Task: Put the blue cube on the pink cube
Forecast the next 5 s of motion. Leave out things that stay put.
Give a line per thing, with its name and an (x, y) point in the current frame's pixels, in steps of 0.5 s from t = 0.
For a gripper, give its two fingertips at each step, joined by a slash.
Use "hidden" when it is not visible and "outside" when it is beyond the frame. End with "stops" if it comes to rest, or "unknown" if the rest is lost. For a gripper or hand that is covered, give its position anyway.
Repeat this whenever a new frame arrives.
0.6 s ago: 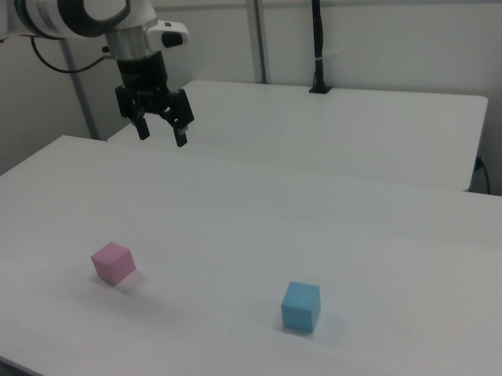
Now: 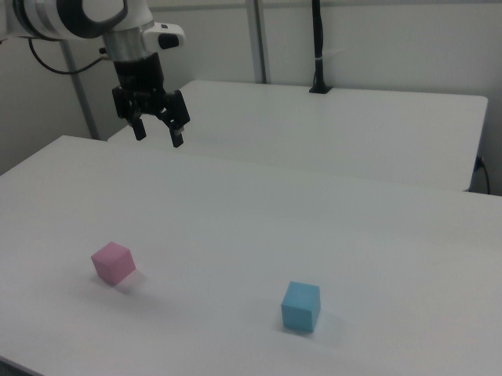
blue cube: (301, 306) (301, 306) (301, 306) (301, 306) (301, 306) (301, 306) (301, 306) (301, 306) (269, 280) (226, 249) (158, 230)
gripper: (178, 146)/(144, 140) (178, 146)/(144, 140) (177, 145)/(143, 140) (205, 150)/(167, 149) (267, 193)/(222, 191) (298, 256)/(255, 248) (317, 287)/(274, 281) (320, 304)/(280, 298) (308, 298)/(279, 293) (245, 243)/(217, 239) (166, 211)/(140, 207)

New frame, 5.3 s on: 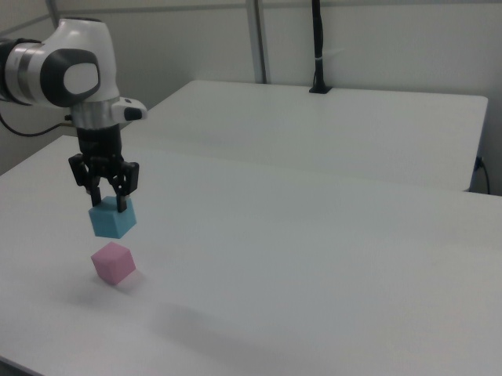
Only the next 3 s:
blue cube: (112, 217) (110, 225) (108, 233) (106, 238) stops
gripper: (123, 210)/(100, 206) (121, 227)/(101, 221) (117, 230)/(99, 224) (114, 235)/(95, 228) (118, 230)/(90, 220) (132, 172)/(105, 159) (164, 154)/(132, 146)

